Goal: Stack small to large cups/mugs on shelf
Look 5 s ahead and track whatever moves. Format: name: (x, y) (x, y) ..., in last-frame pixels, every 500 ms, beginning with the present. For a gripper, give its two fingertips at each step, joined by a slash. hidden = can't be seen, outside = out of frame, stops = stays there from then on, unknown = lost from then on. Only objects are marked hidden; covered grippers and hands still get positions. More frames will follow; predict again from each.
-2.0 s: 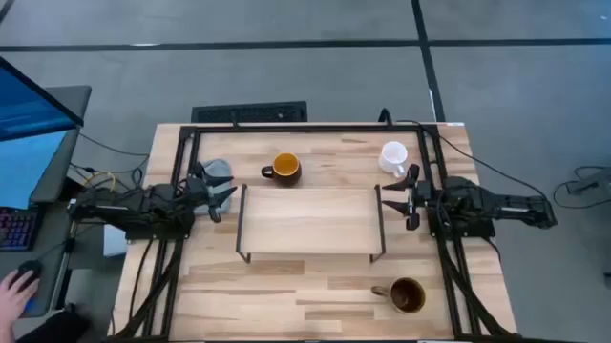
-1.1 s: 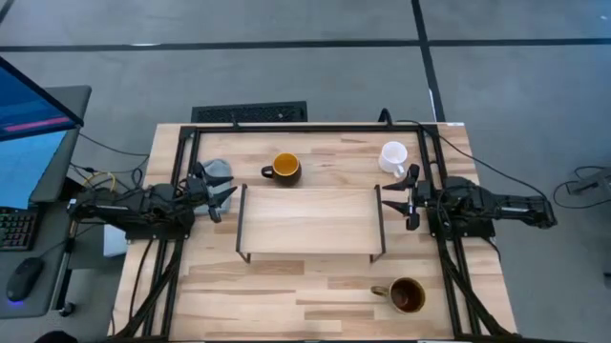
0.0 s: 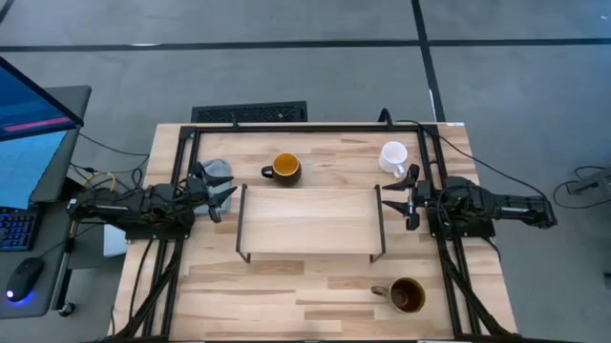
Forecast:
robot's right gripper: (382, 201)/(383, 187) (382, 201)/(383, 187) (382, 201)/(383, 187) (382, 201)/(383, 187) (382, 201)/(383, 187) (382, 201)/(383, 187) (382, 201)/(383, 187) (388, 192)/(389, 178) (412, 166)/(415, 151) (408, 137)/(417, 125) (406, 130)/(416, 119)

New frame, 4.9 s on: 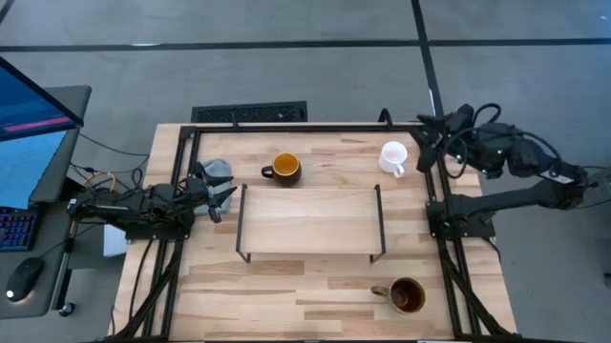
robot's right gripper: (407, 128)/(417, 117) (404, 129)/(415, 119) (407, 123)/(420, 116) (406, 132)/(418, 124) (406, 132)/(418, 125) (403, 138)/(415, 132) (410, 144)/(424, 140) (401, 149)/(414, 145) (402, 157)/(414, 154) (396, 153)/(409, 151) (396, 158)/(405, 156)

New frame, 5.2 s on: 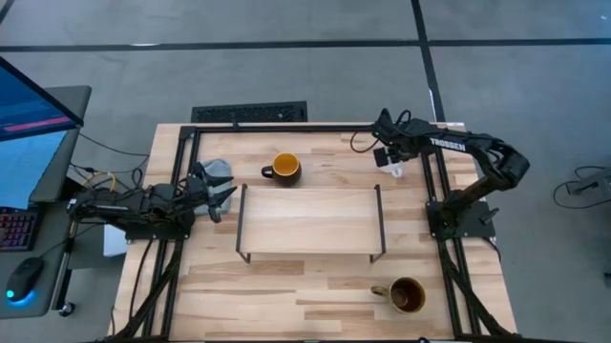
white mug: (391, 158) (391, 157) (393, 155) (391, 148) (380, 149) (364, 186) (354, 208) (349, 212) (345, 216) stops
robot's right gripper: (397, 157)/(403, 156) (399, 155)/(399, 155) (401, 155)/(401, 155) (402, 139)/(402, 139) (392, 140)/(392, 140) (376, 182)/(376, 182) (368, 204)/(368, 204) (367, 214)/(367, 214) (360, 213)/(360, 213) stops

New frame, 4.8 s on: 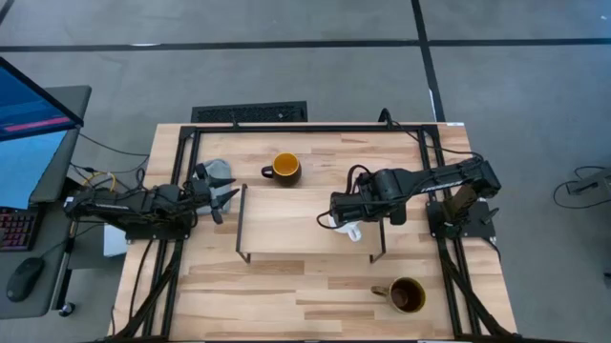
robot's right gripper: (360, 213)/(360, 213) (360, 215)/(361, 215) (359, 215)/(362, 215) (358, 216)/(363, 217) (355, 216)/(367, 217) (345, 200)/(359, 203) (332, 200)/(346, 201) (309, 219)/(322, 217) (308, 227)/(321, 224) (319, 226)/(333, 223) (315, 217)/(329, 214)

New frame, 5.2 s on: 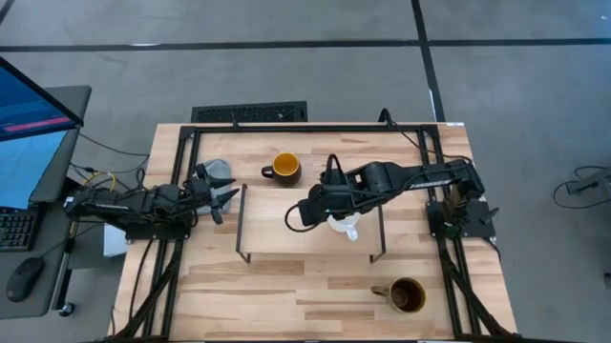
robot's right gripper: (315, 213)/(328, 210) (322, 208)/(335, 205) (322, 203)/(335, 200) (318, 179)/(329, 171) (348, 168)/(357, 156) (367, 169)/(376, 154) (388, 161)/(398, 149) (396, 175)/(403, 164) (391, 192)/(393, 180) (396, 187)/(399, 174) (391, 182)/(395, 171)

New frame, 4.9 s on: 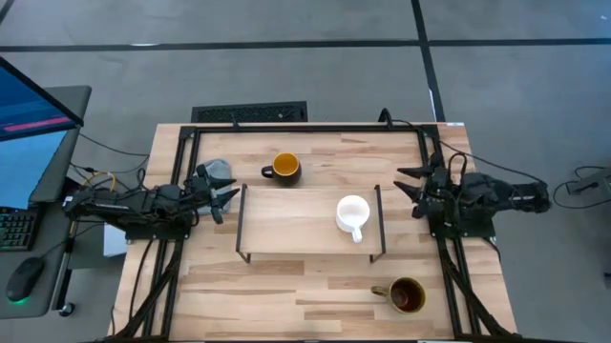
robot's left gripper: (237, 180)/(240, 188) (237, 180)/(240, 188) (233, 173)/(237, 180) (223, 160)/(226, 166) (233, 148)/(236, 153) (247, 132)/(252, 137) (262, 127)/(267, 133) (275, 131)/(278, 137) (282, 146)/(282, 152) (285, 149)/(283, 156) (294, 149)/(290, 156)
robot's right gripper: (394, 182)/(398, 170) (386, 183)/(389, 171) (383, 181)/(386, 170) (380, 182)/(384, 171) (378, 184)/(381, 174) stops

